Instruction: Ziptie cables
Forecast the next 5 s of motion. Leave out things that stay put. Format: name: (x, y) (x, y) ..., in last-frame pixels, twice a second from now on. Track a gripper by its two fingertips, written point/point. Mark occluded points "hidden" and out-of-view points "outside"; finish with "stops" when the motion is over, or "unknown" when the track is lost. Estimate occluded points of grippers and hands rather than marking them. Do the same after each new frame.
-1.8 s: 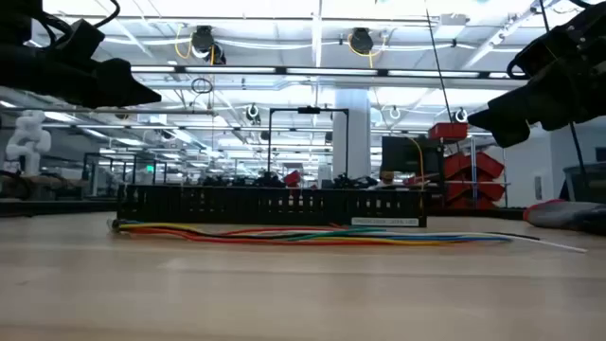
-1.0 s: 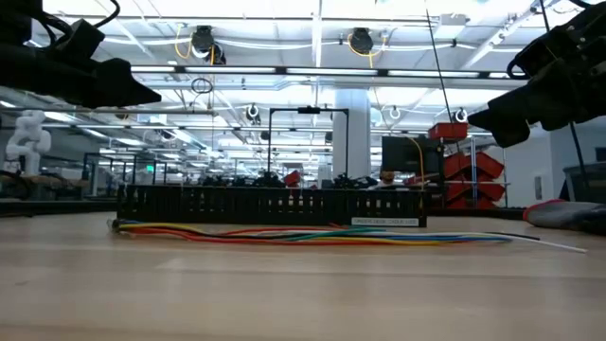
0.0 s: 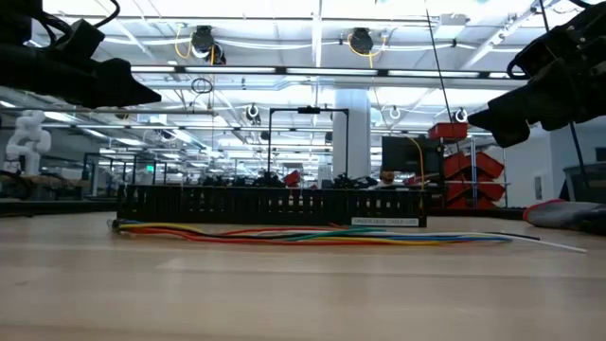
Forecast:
robot's left gripper: (138, 93)/(158, 93) (138, 93)/(158, 93) (138, 93)/(158, 93) (140, 83)/(155, 104) (155, 95)/(164, 71) (157, 109)/(166, 76) (177, 81)/(168, 40) (203, 113)/(208, 83) (232, 139)/(250, 120) (225, 157)/(242, 142) (224, 184)/(227, 176)
robot's right gripper: (487, 106)/(468, 121) (479, 104)/(463, 117) (467, 64)/(455, 82) (458, 52)/(443, 74) (447, 86)/(434, 103) (397, 106)/(392, 124) (341, 167)/(341, 174) (371, 209)/(371, 209) (372, 212)/(372, 212) (372, 212)/(372, 212) (376, 227)/(376, 226)

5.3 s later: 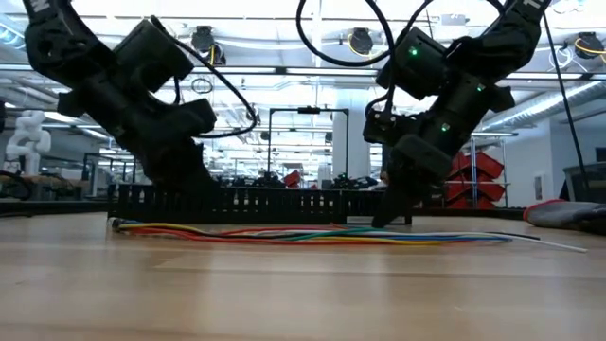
black slotted cable tray: (260, 206) (259, 206) (259, 206) (258, 206) (258, 206) (263, 206) (284, 205) stops
robot's left gripper: (219, 199)/(223, 195) (244, 106)/(243, 94) (284, 42)/(286, 28) (288, 40)/(292, 28) (260, 202)/(262, 199) (251, 220)/(256, 223) (268, 206)/(273, 210) (283, 197)/(288, 199) (161, 155)/(170, 155) (55, 169)/(67, 174) (9, 182)/(31, 192)
robot's right gripper: (374, 231)/(375, 230) (369, 223)/(370, 223) (358, 202)/(358, 201) (373, 215)/(369, 211) (369, 214)/(367, 211) (376, 219)/(374, 216) (375, 218)/(374, 215) (378, 213)/(380, 210) (358, 138)/(360, 138) (377, 160)/(378, 160) (396, 185)/(397, 183)

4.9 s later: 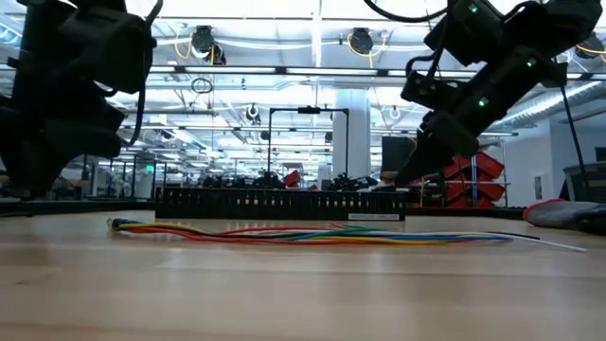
black zip tie: hidden hidden hidden hidden hidden (102, 229) (102, 229) (99, 229) (83, 229) (86, 206) (94, 177)
robot's left gripper: (10, 182)/(28, 191) outside/(18, 203) outside outside outside/(19, 213) (79, 170)/(110, 170) (125, 198)/(152, 199) (141, 211)/(166, 211) (147, 216)/(155, 216) (181, 195)/(181, 195) (265, 150)/(265, 150)
robot's right gripper: (393, 182)/(394, 180) (403, 193)/(404, 190) (410, 201)/(410, 198) (411, 203)/(411, 199) (413, 206)/(414, 202) (411, 203)/(411, 200) (414, 206)/(414, 202) (418, 210)/(418, 206) (418, 210)/(418, 206) (418, 210)/(418, 206) (409, 200)/(406, 199)

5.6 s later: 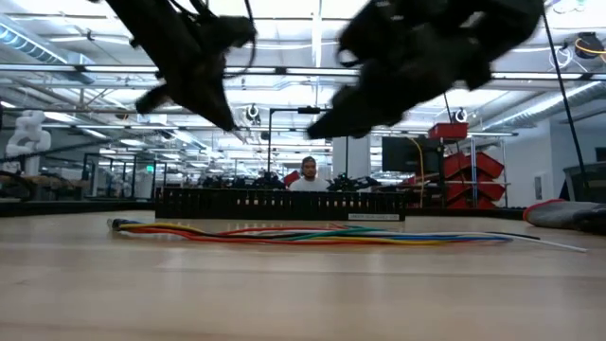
multicolored wire bundle: (327, 235) (327, 235) (327, 235) (334, 235) (352, 235) (371, 238) (372, 238) (393, 234) (427, 227) (461, 220) (471, 221)
black zip tie: (104, 142) (91, 119) (84, 118) (84, 127) (85, 128) (85, 129) (85, 132) (107, 139) (143, 149) (180, 159) (223, 206)
robot's left gripper: (228, 119)/(228, 119) (162, 100)/(162, 100) (159, 110)/(159, 110) (159, 119)/(159, 119) (152, 122)/(152, 122) (152, 124)/(152, 124) (154, 126)/(154, 126) (156, 126)/(156, 126) (164, 120)/(164, 120) (238, 116)/(238, 116) (297, 144)/(297, 144)
robot's right gripper: (305, 130)/(300, 135) (159, 169)/(164, 173) (140, 232)/(148, 234) (183, 260)/(184, 260) (214, 217)/(215, 215) (196, 173)/(209, 170) (181, 209)/(199, 206) (191, 237)/(203, 234) (249, 244)/(249, 244) (346, 190)/(346, 190) (363, 187)/(363, 187)

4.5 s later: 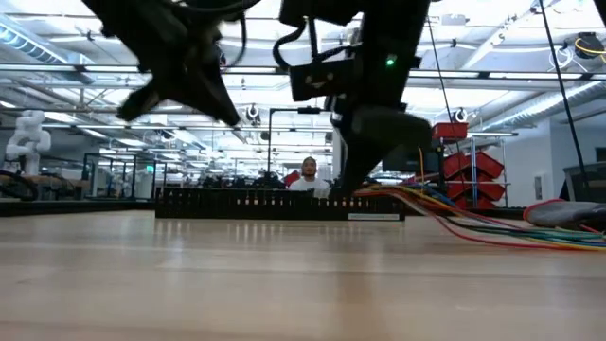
multicolored wire bundle: (461, 220) (471, 221) (470, 222) (435, 222) (393, 224) (376, 230) stops
black zip tie: (180, 159) (223, 206) (227, 232) (220, 243) (219, 243) (221, 243) (229, 242) stops
robot's left gripper: (238, 116)/(238, 116) (297, 144)/(297, 144) (274, 182)/(283, 178) (271, 181)/(291, 176) (229, 144)/(244, 147) (227, 144)/(243, 147) (223, 145)/(239, 149) (231, 183)/(245, 179) (241, 194)/(255, 185) (243, 213)/(258, 203) (246, 208)/(259, 200)
robot's right gripper: (346, 190)/(346, 190) (363, 187)/(363, 187) (356, 199)/(356, 199) (339, 198)/(339, 198) (249, 172)/(249, 172) (216, 201)/(218, 200) (259, 191)/(263, 184) (329, 167)/(331, 166) (298, 185)/(301, 189) (271, 208)/(275, 213) (275, 212)/(280, 217)

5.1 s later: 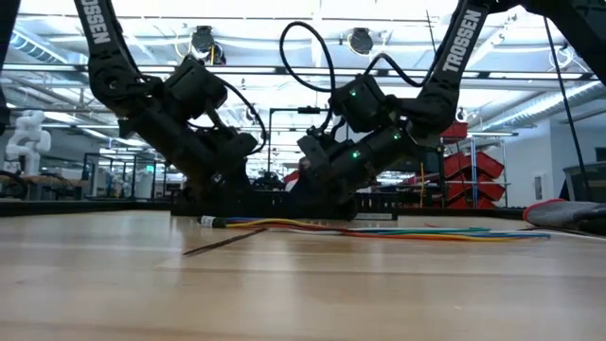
multicolored wire bundle: (381, 231) (381, 231) (381, 231) (381, 231) (381, 231) (381, 231) (383, 231) (386, 231) (389, 231) (396, 231) (403, 231)
black zip tie: (233, 240) (234, 239) (234, 239) (234, 239) (240, 239) (254, 238) (263, 237) (270, 237) (277, 236) (288, 235) (301, 234)
robot's left gripper: (245, 208)/(259, 200) (249, 210)/(261, 200) (249, 211)/(260, 203) (249, 211)/(260, 202) (249, 211)/(260, 202) (249, 212)/(260, 203) (247, 214)/(257, 206) (247, 214)/(257, 206) (247, 213)/(256, 207) (262, 186)/(272, 182) (285, 197)/(295, 194)
robot's right gripper: (276, 212)/(280, 216) (274, 195)/(279, 200) (278, 209)/(283, 213) (275, 206)/(280, 211) (276, 210)/(281, 212) (255, 218)/(261, 220) (260, 224)/(262, 225) (260, 222)/(260, 222) (257, 196)/(257, 196) (256, 180)/(256, 180) (254, 175)/(254, 175)

